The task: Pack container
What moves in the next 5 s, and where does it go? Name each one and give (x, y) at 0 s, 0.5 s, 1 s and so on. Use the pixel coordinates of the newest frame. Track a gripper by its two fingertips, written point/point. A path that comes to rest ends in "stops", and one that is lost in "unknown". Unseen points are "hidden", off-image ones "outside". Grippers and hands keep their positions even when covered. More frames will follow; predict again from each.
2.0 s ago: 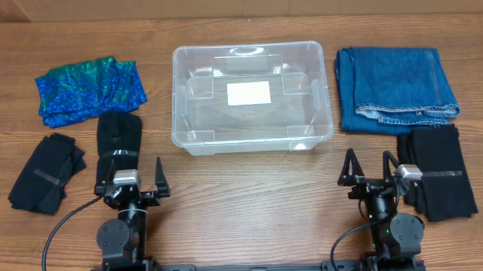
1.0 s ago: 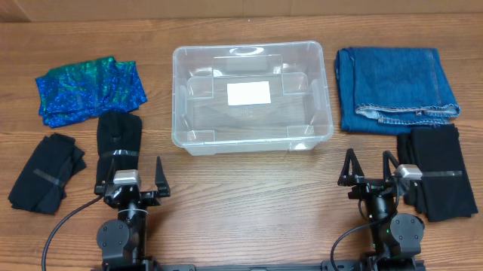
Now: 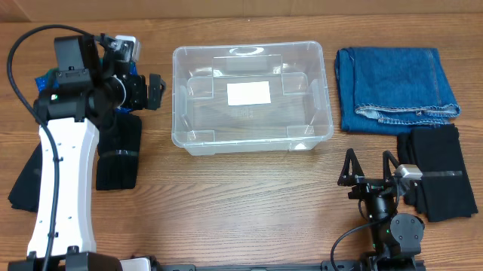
blue-green sequined garment: (90, 91) (90, 91) (90, 91) (97, 87) (115, 67) (125, 49) (161, 35) (211, 51) (232, 62) (242, 75) (243, 86)
robot's left gripper: (124, 81)/(164, 84) (92, 89)/(129, 85) (101, 82)/(134, 78) (118, 88)/(118, 88) (98, 49)/(98, 49) (86, 12)/(86, 12) outside (210, 14)/(210, 14) (227, 38)/(227, 38) (247, 49)/(265, 52) (255, 61)/(272, 68)

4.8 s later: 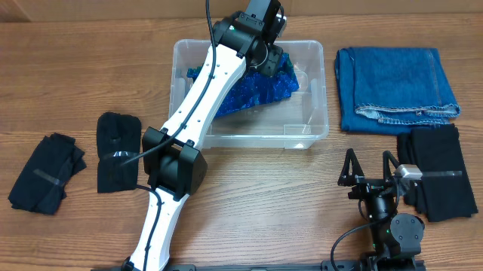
small black banded garment: (118, 151) (118, 151) (118, 151) (118, 151) (118, 151) (118, 151) (118, 151) (121, 151) (128, 134) (189, 121) (251, 108)
robot's left gripper: (260, 57)/(276, 63) (249, 65)/(265, 71) (248, 80)/(262, 87) (209, 76)/(229, 79) (116, 75)/(145, 70) (111, 135)/(135, 127) (116, 143)/(141, 137) (117, 141)/(136, 138) (128, 120)/(129, 120) (194, 38)/(195, 37) (308, 77)/(309, 77)

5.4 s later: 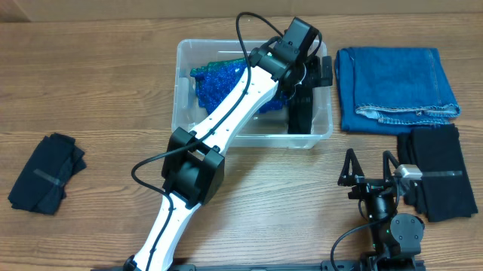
small black banded garment: (47, 174) (47, 174) (47, 174) (47, 174) (47, 174) (47, 174) (58, 162) (105, 109) (143, 66) (235, 102) (239, 115)
robot's left gripper: (298, 81)/(333, 74) (246, 68)/(286, 75) (129, 57)/(180, 57) (66, 145)/(104, 122) (44, 159)/(84, 144) (33, 168)/(74, 159) (60, 165)/(69, 163) (72, 104)/(72, 104) (167, 27)/(167, 27) (221, 67)/(221, 67) (232, 79)/(238, 109)

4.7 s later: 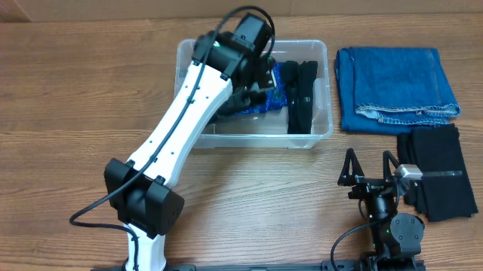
small black banded garment: (235, 102) (241, 123) (238, 127) stops
large black banded garment: (438, 172) (438, 172) (438, 172) (438, 172) (438, 172) (438, 172) (438, 172) (438, 172) (438, 172) (433, 170) (414, 154)
robot's left gripper: (227, 91)/(227, 91) (240, 79)/(249, 112) (244, 131)/(244, 131) (239, 133)/(239, 133) (156, 68)/(190, 59) (92, 74)/(129, 54) stops
robot's right gripper: (350, 150)/(387, 152) (350, 150)/(387, 152) (350, 150)/(387, 152) (350, 150)/(387, 152) (350, 150)/(387, 152) (347, 154)/(382, 156) (367, 131)/(416, 132) (391, 150)/(432, 159) (392, 156)/(431, 161) (416, 161)/(420, 161) (411, 136)/(413, 136)

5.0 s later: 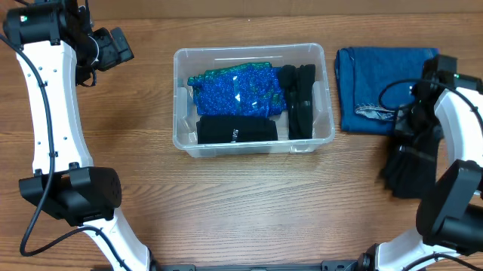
large black banded garment: (414, 154) (369, 131) (302, 105) (248, 90) (243, 115) stops
robot's right gripper: (411, 136)/(413, 136) (414, 113)/(417, 113) (301, 76)/(302, 74) (251, 81)/(252, 79) (227, 147)/(225, 106) (217, 115)/(244, 89) (225, 123)/(259, 121) (268, 55)/(308, 65) (397, 89)/(411, 123) (383, 106)/(392, 133) (393, 111)/(394, 113)

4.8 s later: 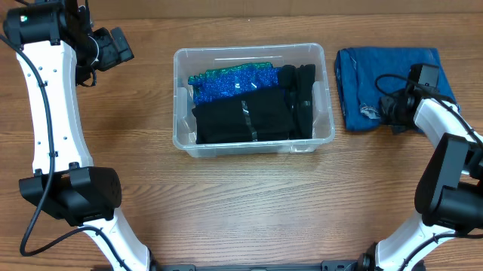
folded blue jeans: (395, 89) (409, 78) (364, 73) (267, 72) (258, 76) (258, 81) (259, 86) (260, 92) (260, 92) (260, 94) (259, 96)
robot's right gripper: (388, 113)/(389, 115) (427, 80)/(429, 83) (377, 56)/(379, 59) (254, 64)/(257, 67) (238, 72)/(248, 83) (235, 93)/(257, 114) (232, 110)/(262, 115) (213, 123)/(241, 118) (255, 40)/(287, 39) (272, 74)/(299, 73) (271, 79)/(305, 78)

